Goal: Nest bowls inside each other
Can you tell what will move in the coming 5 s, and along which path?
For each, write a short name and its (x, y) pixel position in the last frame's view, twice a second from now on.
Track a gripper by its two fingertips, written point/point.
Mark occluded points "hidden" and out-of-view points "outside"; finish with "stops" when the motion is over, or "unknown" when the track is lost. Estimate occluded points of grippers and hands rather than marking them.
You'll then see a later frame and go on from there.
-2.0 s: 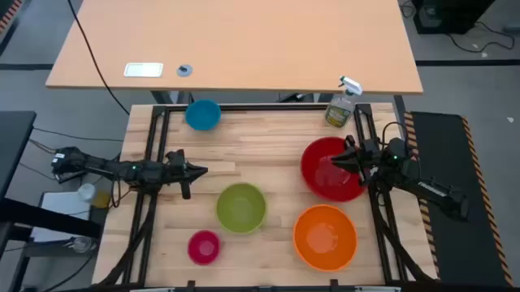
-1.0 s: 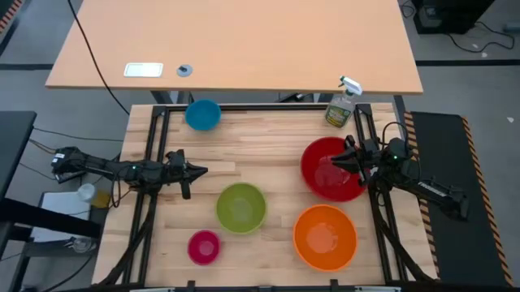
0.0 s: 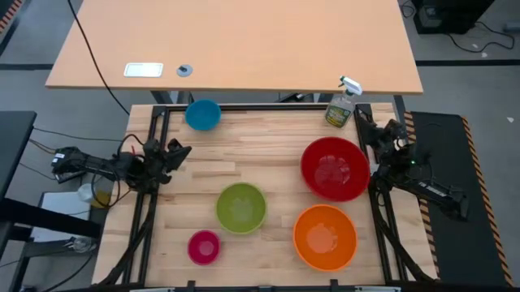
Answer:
orange bowl: (325, 238) (325, 238) (325, 238) (325, 238) (325, 238) (325, 238) (324, 239) (313, 236) (305, 220) (315, 198) (334, 173)
robot's left gripper: (191, 149)/(191, 149) (191, 145)/(190, 145) (190, 138)/(190, 138) (211, 136)/(212, 138) (220, 140)/(227, 146) (220, 140)/(227, 146) (220, 147)/(226, 153) (215, 144)/(220, 149) stops
robot's right gripper: (359, 117)/(358, 115) (367, 112)/(365, 111) (328, 138)/(327, 137) (323, 164)/(323, 160) (316, 206)/(309, 195) (310, 222)/(302, 212) (305, 218)/(304, 217) (297, 214)/(296, 213) (291, 200)/(290, 199) (313, 161)/(312, 159) (333, 145)/(333, 143)

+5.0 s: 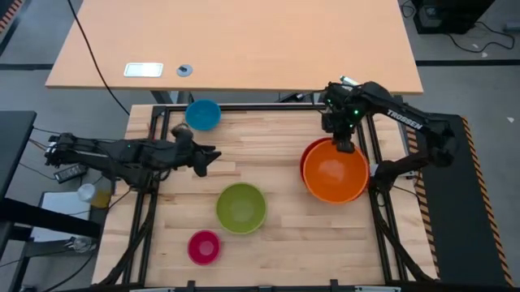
green bowl: (241, 208) (241, 208) (241, 208) (264, 194) (290, 178) (314, 174) (336, 177) stops
robot's left gripper: (216, 148)/(222, 153) (223, 177)/(230, 181) (221, 183)/(229, 188) (226, 190)/(227, 190) (266, 163)/(266, 163) (306, 148)/(307, 148) (304, 147)/(310, 155) (272, 141)/(275, 147) (209, 121)/(216, 129) (201, 122)/(206, 132) (203, 132)/(205, 136)
robot's right gripper: (333, 145)/(333, 144) (336, 148)/(337, 141) (332, 131)/(334, 121) (330, 121)/(333, 112) (331, 125)/(335, 116) (348, 116)/(352, 109) (347, 116)/(351, 108) (345, 121)/(349, 114) (329, 122)/(333, 114) (312, 133)/(315, 125) (303, 139)/(307, 131)

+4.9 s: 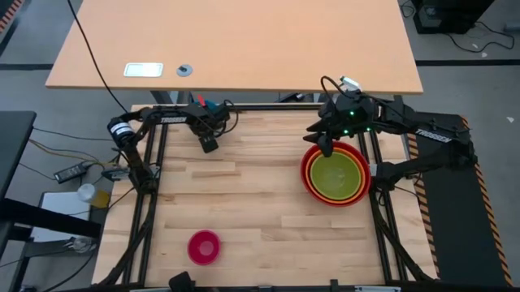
blue bowl: (203, 115) (201, 123) (258, 135) (288, 153) (319, 170) (332, 175) stops
small pink bowl: (204, 247) (204, 247) (204, 247) (204, 247) (204, 247) (204, 247) (204, 247) (204, 247) (204, 247) (202, 245) (217, 233)
robot's left gripper: (202, 130)/(205, 137) (210, 138)/(210, 138) (264, 155)/(264, 155) (314, 173)/(314, 173) (323, 182)/(323, 186) (313, 173)/(313, 186) (268, 193)/(266, 201) (211, 215)/(213, 222) (198, 227)/(202, 236) (195, 230)/(197, 234) (210, 228)/(211, 229)
robot's right gripper: (304, 139)/(307, 131) (304, 136)/(308, 128) (314, 125)/(318, 117) (340, 99)/(346, 93) (341, 103)/(346, 96) (341, 104)/(346, 98) (341, 108)/(346, 101) (337, 109)/(342, 102) (326, 114)/(330, 106) stops

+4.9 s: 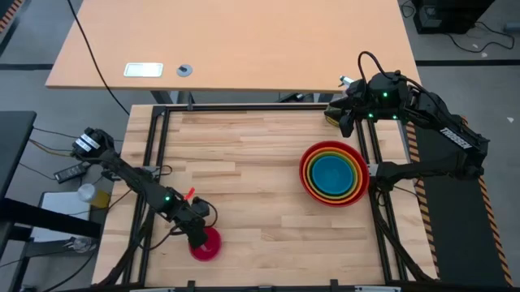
small pink bowl: (205, 243) (252, 206) (295, 186) (331, 175) stops
robot's left gripper: (201, 232)/(201, 233) (244, 193)/(244, 193) (311, 174)/(311, 174) (322, 161)/(325, 164) (320, 159)/(322, 168) (313, 162)/(314, 169) (296, 162)/(296, 169) (287, 169)/(287, 176) (241, 163)/(242, 168) (212, 157)/(213, 160) (207, 157)/(207, 160)
robot's right gripper: (324, 114)/(329, 106) (321, 111)/(325, 104) (325, 110)/(328, 104) (325, 105)/(328, 100) (328, 105)/(331, 99) (345, 107)/(348, 101) (342, 118)/(344, 111) (344, 126)/(344, 120) (347, 129)/(347, 124) (337, 136)/(337, 133) (332, 135)/(332, 134)

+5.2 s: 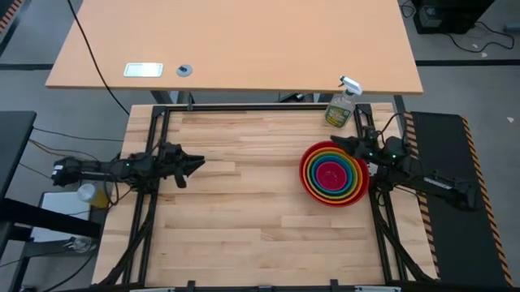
robot's right gripper: (331, 137)/(331, 137) (334, 138)/(334, 138) (341, 130)/(340, 130) (330, 148)/(330, 146) (330, 148)/(331, 145) (326, 150)/(327, 147) stops

